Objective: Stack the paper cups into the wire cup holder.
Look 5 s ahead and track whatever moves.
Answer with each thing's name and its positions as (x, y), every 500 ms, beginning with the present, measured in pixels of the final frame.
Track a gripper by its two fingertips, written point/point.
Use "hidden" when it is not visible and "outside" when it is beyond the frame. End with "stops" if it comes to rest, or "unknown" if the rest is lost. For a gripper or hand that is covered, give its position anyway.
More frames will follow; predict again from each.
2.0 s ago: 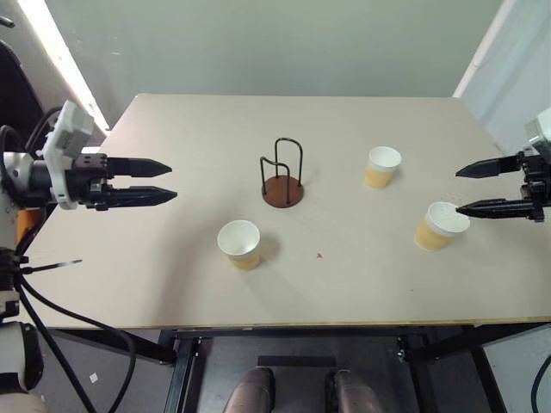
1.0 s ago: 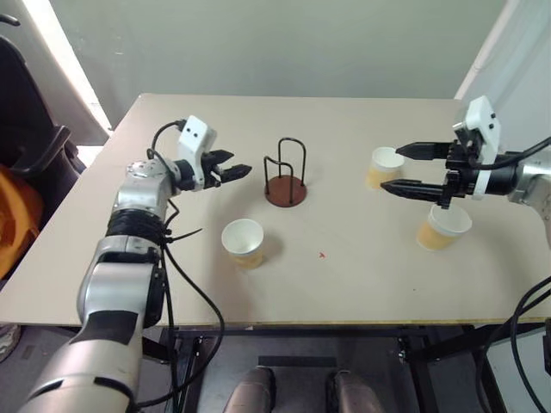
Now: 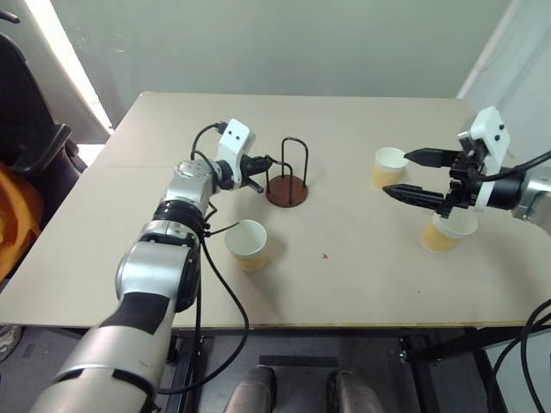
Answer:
wire cup holder with wooden base: (287, 176) (332, 189) (338, 245) (339, 257) (337, 259) (335, 260) (334, 259) (332, 258) (330, 258) (327, 257) (325, 256)
paper cup with tan sleeve: (448, 229) (455, 231) (453, 233) (453, 233) (451, 231) (449, 230) (446, 227) (441, 224) (408, 212) (363, 231) (325, 245)
paper cup with tan sleeve: (388, 168) (395, 169) (393, 171) (393, 171) (391, 170) (388, 169) (387, 169) (384, 169) (382, 169) (380, 169) (376, 169)
left gripper: (272, 160)/(272, 163) (315, 158)/(317, 163) (328, 212)/(329, 216) (335, 219)/(336, 233) (294, 185)/(294, 214) (252, 151)/(251, 195) (226, 167)/(229, 210) (218, 179)/(225, 221) (215, 178)/(226, 219) (215, 177)/(228, 217) (217, 174)/(232, 212)
right gripper: (403, 156)/(382, 188) (413, 203)/(409, 246) (412, 224)/(412, 269) (412, 223)/(411, 268) (437, 216)/(431, 256) (462, 208)/(452, 245) (454, 214)/(444, 239) (447, 219)/(438, 231) (420, 203)/(417, 218) (380, 205)/(387, 230) (351, 169)/(362, 210)

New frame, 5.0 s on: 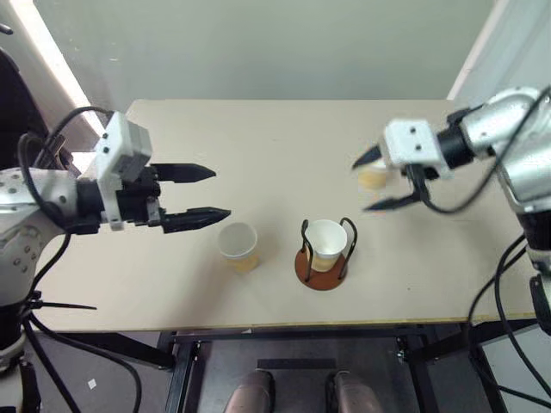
paper cup with tan sleeve: (376, 169) (376, 169) (378, 169) (378, 169) (356, 149) (336, 188) (326, 218) (324, 230) (321, 242) (324, 242) (327, 242)
left gripper: (217, 174)/(232, 212) (223, 166)/(241, 204) (220, 174)/(238, 213) (221, 176)/(236, 217) (224, 178)/(234, 222) (222, 176)/(226, 224) (228, 182)/(232, 229) (222, 171)/(224, 215) (214, 156)/(215, 197) (226, 180)/(228, 210) (238, 205)/(240, 222)
right gripper: (351, 169)/(362, 210) (375, 151)/(373, 176) (375, 161)/(374, 181) (376, 168)/(375, 178) (365, 151)/(363, 157) (360, 189)/(359, 198) (344, 224)/(346, 230) (335, 198)/(340, 222) (324, 162)/(332, 210) (333, 172)/(338, 221) (342, 182)/(343, 232)

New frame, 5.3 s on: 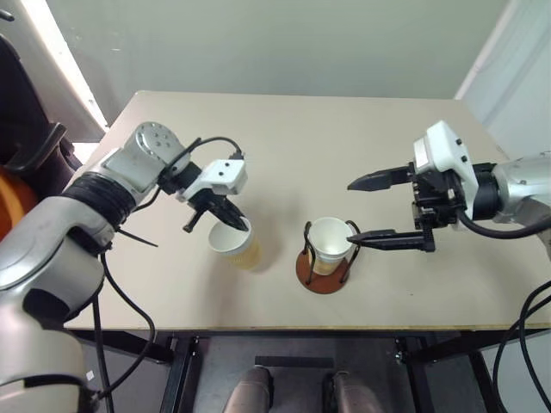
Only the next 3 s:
wire cup holder with wooden base: (325, 259) (331, 260) (337, 262) (339, 262) (339, 262) (337, 263) (333, 264)
paper cup with tan sleeve: (328, 248) (334, 249) (340, 252) (343, 253) (343, 253) (341, 253) (337, 254)
paper cup with tan sleeve: (329, 243) (335, 244) (342, 247) (345, 248) (345, 248) (343, 248) (338, 249)
paper cup with tan sleeve: (235, 243) (308, 194) (339, 193) (338, 218) (344, 234) (344, 244) (339, 244)
left gripper: (245, 219)/(248, 230) (319, 166)/(322, 177) (355, 165)/(356, 177) (357, 195)/(355, 206) (367, 202)/(357, 219) (316, 195)/(301, 221) (202, 192)/(200, 221)
right gripper: (347, 188)/(346, 239) (440, 186)/(436, 238) (484, 180)/(477, 238) (469, 185)/(463, 250) (459, 188)/(454, 255) (451, 185)/(448, 245) (432, 182)/(432, 231)

